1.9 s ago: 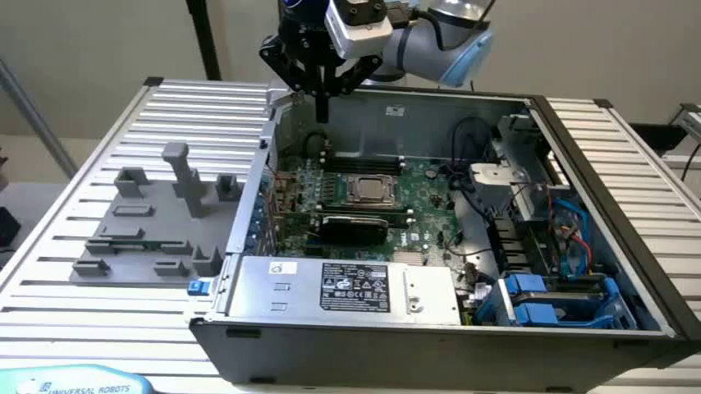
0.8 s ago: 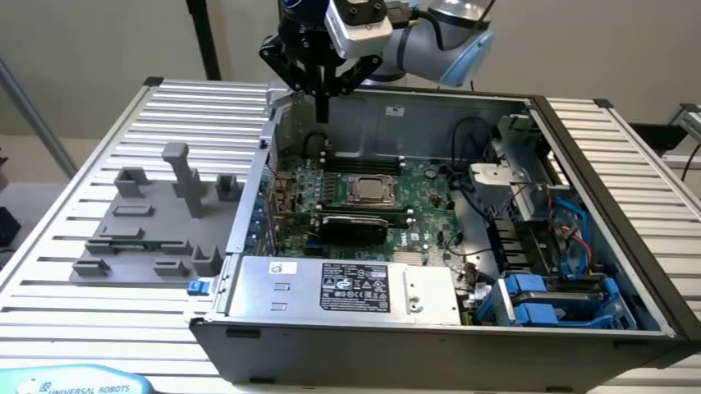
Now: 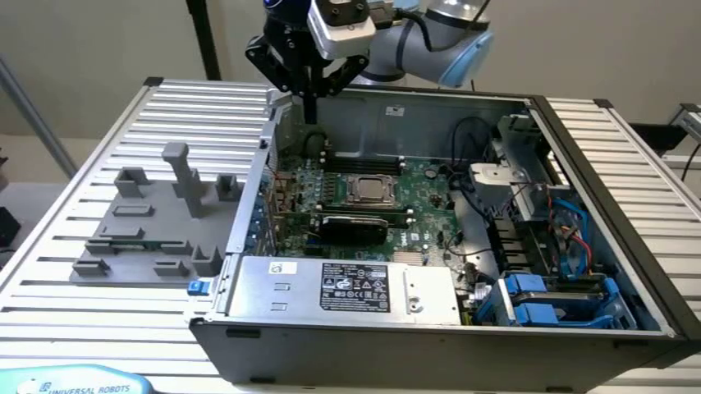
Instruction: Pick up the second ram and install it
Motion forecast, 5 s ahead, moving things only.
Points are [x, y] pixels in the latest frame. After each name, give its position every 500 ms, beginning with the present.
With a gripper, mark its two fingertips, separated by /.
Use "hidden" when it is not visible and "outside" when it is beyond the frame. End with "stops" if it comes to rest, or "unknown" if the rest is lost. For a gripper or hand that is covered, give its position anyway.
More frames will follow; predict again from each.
gripper: [315, 118]/[314, 118] [295, 121]/[295, 121] [275, 125]/[275, 125] [255, 128]/[255, 128] [235, 129]/[235, 129] [215, 131]/[215, 131] [196, 133]/[195, 133] [177, 136]/[176, 136] [159, 141]/[158, 141] [142, 147]/[141, 147] [125, 152]/[124, 152]

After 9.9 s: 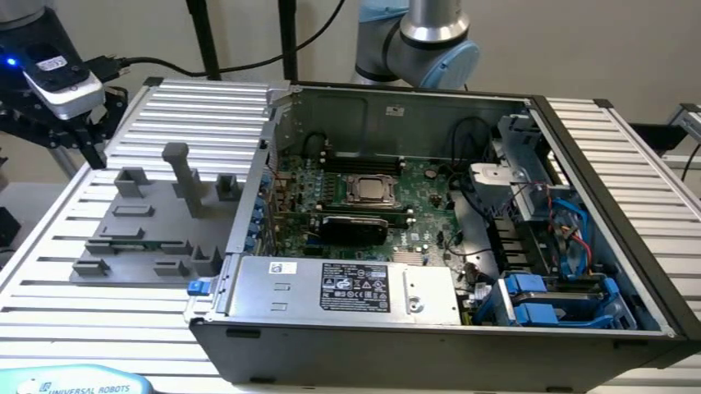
gripper: [100, 163]/[100, 163] [101, 165]/[100, 165] [102, 167]/[101, 168] [102, 169]/[102, 169] [103, 171]/[103, 171] [105, 173]/[105, 174] [107, 177]/[106, 177] [107, 179]/[106, 179] [108, 181]/[107, 182] [109, 184]/[109, 185] [110, 187]/[110, 187]

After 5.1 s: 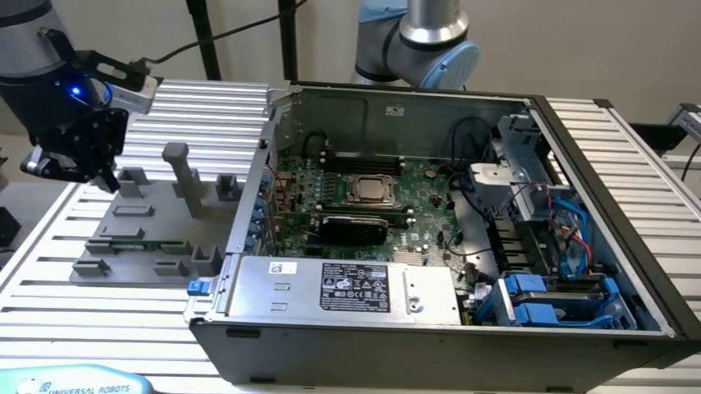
gripper: [110, 188]/[110, 188] [111, 190]/[111, 190] [111, 191]/[111, 191] [112, 192]/[112, 192] [114, 194]/[114, 195] [121, 199]/[121, 199] [122, 203]/[122, 203] [123, 204]/[122, 206] [127, 203]/[121, 215] [131, 206]/[123, 221] [134, 210]/[127, 225]

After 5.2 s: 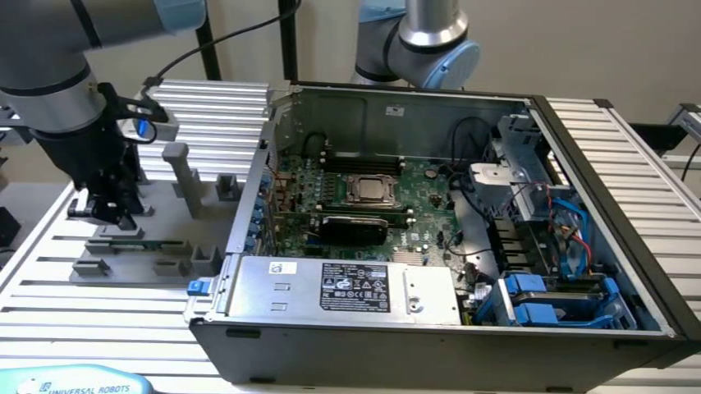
gripper: [135, 212]/[128, 227] [136, 219]/[130, 234] [138, 225]/[131, 240] [141, 229]/[134, 245] [143, 233]/[137, 249] [145, 236]/[139, 251] [145, 236]/[139, 251] [145, 236]/[139, 251] [144, 239]/[140, 249] stops

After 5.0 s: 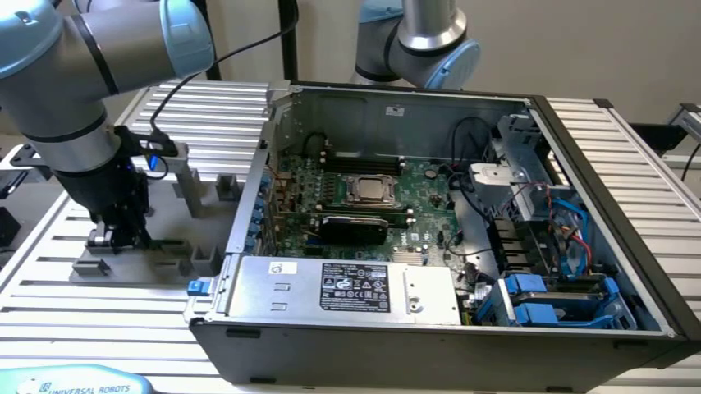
green RAM stick: [138, 245] [138, 245] [138, 245] [138, 245] [137, 244] [135, 242] [134, 240] [129, 231] [123, 221] [116, 210] [113, 204]
gripper: [142, 243]/[142, 245] [142, 243]/[142, 245] [142, 243]/[142, 245] [142, 244]/[142, 245] [142, 243]/[142, 245] [142, 242]/[141, 244] [139, 239]/[139, 241] [135, 230]/[134, 232] [129, 220]/[128, 222] [122, 209]/[121, 211] [117, 198]/[116, 200]

